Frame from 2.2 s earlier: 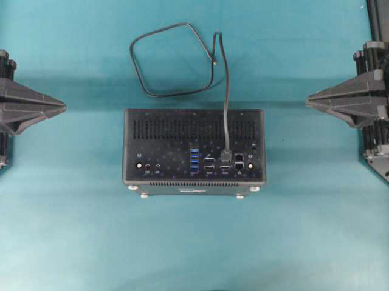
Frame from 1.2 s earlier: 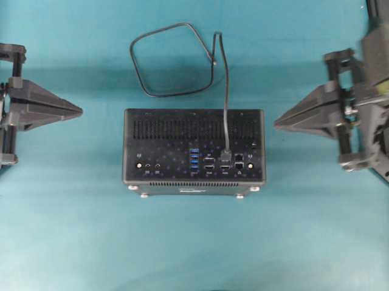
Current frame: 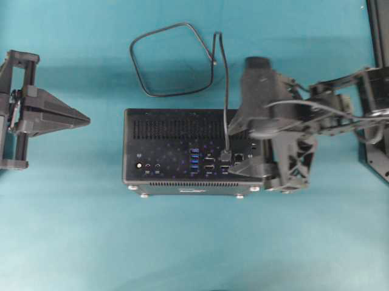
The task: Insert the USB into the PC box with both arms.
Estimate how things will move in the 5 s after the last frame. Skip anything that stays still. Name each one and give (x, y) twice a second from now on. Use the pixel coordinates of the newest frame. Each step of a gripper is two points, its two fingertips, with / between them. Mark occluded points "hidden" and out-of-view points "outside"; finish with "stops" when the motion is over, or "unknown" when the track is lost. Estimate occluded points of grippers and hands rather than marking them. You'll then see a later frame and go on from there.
black USB cable plug: (226, 156) (226, 156) (226, 156) (225, 155) (214, 151) (201, 149) (192, 150) stops
robot's right gripper: (234, 173)/(231, 130) (227, 173)/(225, 134) (228, 166)/(227, 140) (227, 157)/(227, 151) (218, 151)/(218, 146) (197, 151)/(196, 145) (192, 144)/(192, 139) (195, 147)/(195, 142) (196, 151)/(195, 146) stops

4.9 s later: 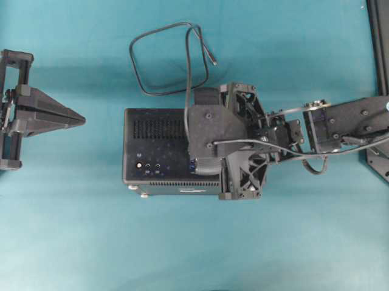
robot's left gripper: (86, 121)/(85, 123) (85, 121)/(84, 124) (84, 121)/(84, 124) (83, 121)/(83, 123) (83, 121)/(82, 124) (82, 121)/(82, 123) (82, 121)/(82, 123) (82, 121)/(82, 123) (82, 121)/(82, 123) (82, 121)/(82, 123) (77, 119)/(77, 121)
robot's right gripper: (198, 148)/(198, 143) (199, 153)/(199, 148) (200, 156)/(200, 151) (200, 149)/(200, 144) (201, 156)/(201, 151) (203, 170)/(202, 143) (203, 169)/(201, 136) (195, 155)/(194, 126) (193, 148)/(193, 144) (196, 146)/(196, 143) (195, 151)/(195, 147)

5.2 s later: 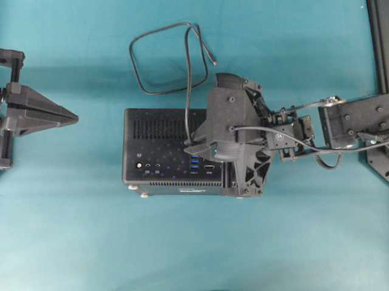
robot's left gripper: (78, 119)/(78, 121) (78, 120)/(78, 122) (78, 120)/(78, 122) (78, 120)/(78, 122) (78, 122)/(78, 124) (73, 127)/(72, 130) (69, 130)/(69, 133) (64, 139)/(63, 142) (66, 141)/(65, 144) stops
robot's right gripper: (195, 147)/(195, 143) (195, 147)/(195, 144) (195, 143)/(195, 139) (196, 149)/(196, 145) (195, 149)/(195, 143) (198, 162)/(199, 131) (203, 160)/(204, 127) (224, 155)/(226, 120) (241, 157)/(242, 122) (261, 157)/(260, 122) (269, 157)/(267, 122)

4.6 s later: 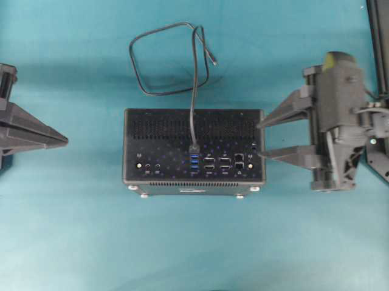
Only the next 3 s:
robot's right gripper: (264, 156)/(263, 122) (271, 157)/(268, 122) (275, 157)/(272, 122) (274, 161)/(271, 126) stops

